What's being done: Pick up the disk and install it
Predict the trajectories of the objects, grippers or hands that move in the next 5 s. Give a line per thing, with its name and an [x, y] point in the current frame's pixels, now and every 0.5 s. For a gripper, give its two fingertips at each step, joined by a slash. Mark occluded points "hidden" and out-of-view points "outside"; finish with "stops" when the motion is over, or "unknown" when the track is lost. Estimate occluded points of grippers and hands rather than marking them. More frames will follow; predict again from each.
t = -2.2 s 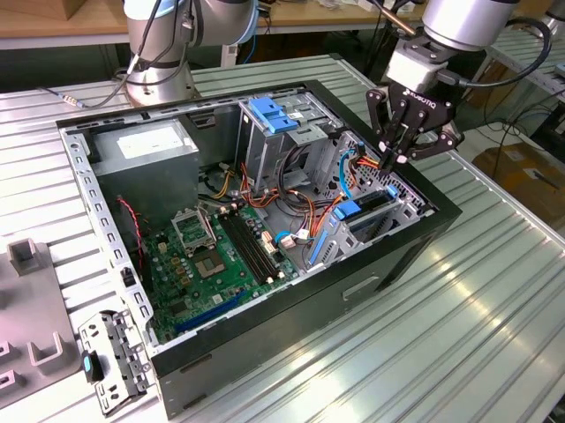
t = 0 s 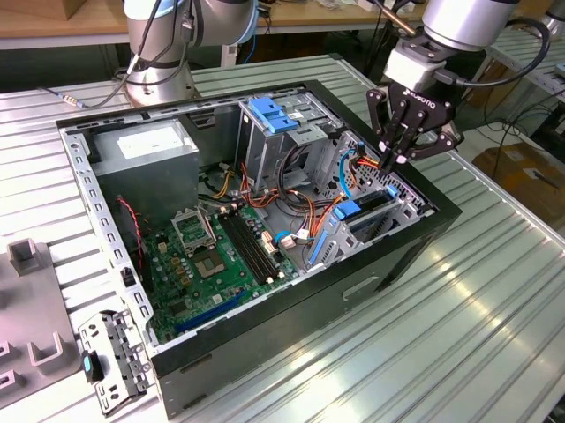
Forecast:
SATA power plug with multicoloured wires: [377, 167] [376, 167] [376, 168] [375, 168] [375, 169] [374, 169] [373, 170] [372, 171] [371, 174] [370, 177] [369, 181]
gripper: [386, 165]/[389, 168] [385, 165]/[389, 168] [385, 166]/[389, 168] [384, 166]/[388, 169] [382, 167]/[386, 170] [382, 167]/[385, 170] [381, 167]/[384, 170] [381, 168]/[384, 171] [379, 172]/[382, 175] [378, 177]/[381, 180] [377, 180]/[380, 183]

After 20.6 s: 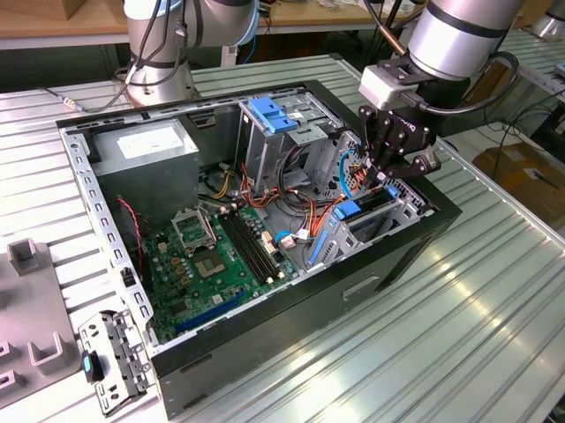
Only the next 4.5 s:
gripper: [373, 183]/[374, 183] [373, 183]/[374, 183] [373, 183]/[373, 183] [373, 183]/[373, 183] [374, 180]/[374, 180] [379, 170]/[379, 171] [382, 153]/[383, 154] [373, 143]/[373, 144] [368, 141]/[368, 141] [365, 141]/[365, 141]

